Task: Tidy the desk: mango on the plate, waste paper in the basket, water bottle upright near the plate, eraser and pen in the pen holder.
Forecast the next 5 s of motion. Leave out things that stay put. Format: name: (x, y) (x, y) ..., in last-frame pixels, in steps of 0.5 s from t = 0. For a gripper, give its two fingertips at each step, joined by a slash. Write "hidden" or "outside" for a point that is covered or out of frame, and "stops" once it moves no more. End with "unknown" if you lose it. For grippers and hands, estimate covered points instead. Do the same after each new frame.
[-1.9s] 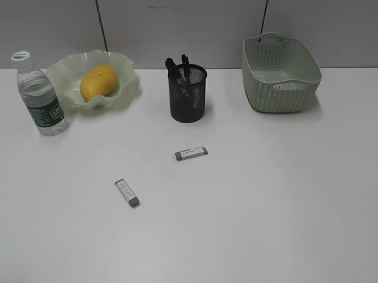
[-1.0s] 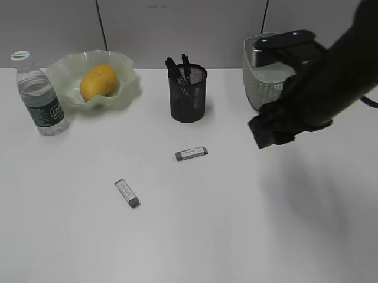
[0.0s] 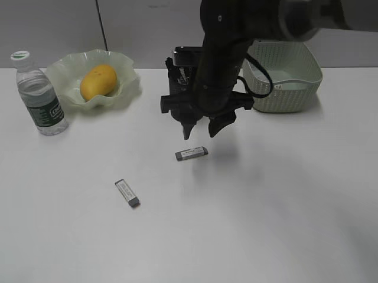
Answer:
grey and white eraser: (127, 193) (127, 193) (127, 193) (127, 193) (127, 193) (119, 177) (164, 95) (181, 76) (190, 73) hidden hidden
robot's right gripper: (186, 134)/(209, 133) (155, 159)/(177, 149) (117, 184)/(138, 170) (114, 192)/(133, 179) (116, 198)/(134, 186) (115, 184)/(124, 179) (154, 96)/(162, 92) (193, 42)/(200, 40) (185, 63)/(194, 61) (184, 66)/(206, 59) (241, 35)/(269, 27)

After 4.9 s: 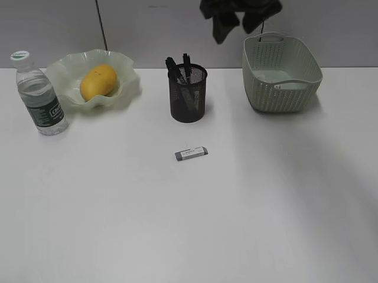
robot's left gripper: outside outside outside outside outside outside (23, 64)/(50, 66) (125, 78)/(147, 88) (170, 107)/(183, 122) (183, 130)/(193, 147) (188, 135)/(198, 151)
robot's right gripper: (224, 37)/(250, 29) (356, 55)/outside outside outside stops

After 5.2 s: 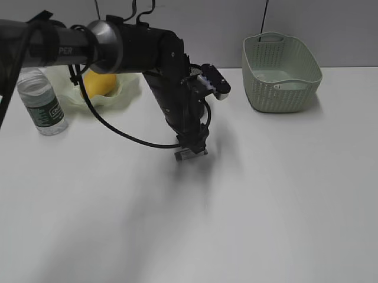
grey and white eraser: (191, 153) (191, 153) (193, 143) (197, 80) (194, 61) (190, 75) (185, 91) hidden hidden hidden hidden
robot's left gripper: (190, 132)/(200, 149) (190, 143)/(198, 157) (194, 146)/(197, 151) (201, 69)/(206, 75) (193, 48)/(199, 51) (193, 54)/(200, 58) (191, 54)/(202, 59) (177, 50)/(197, 57) (115, 59)/(141, 66) (32, 96)/(61, 105) outside

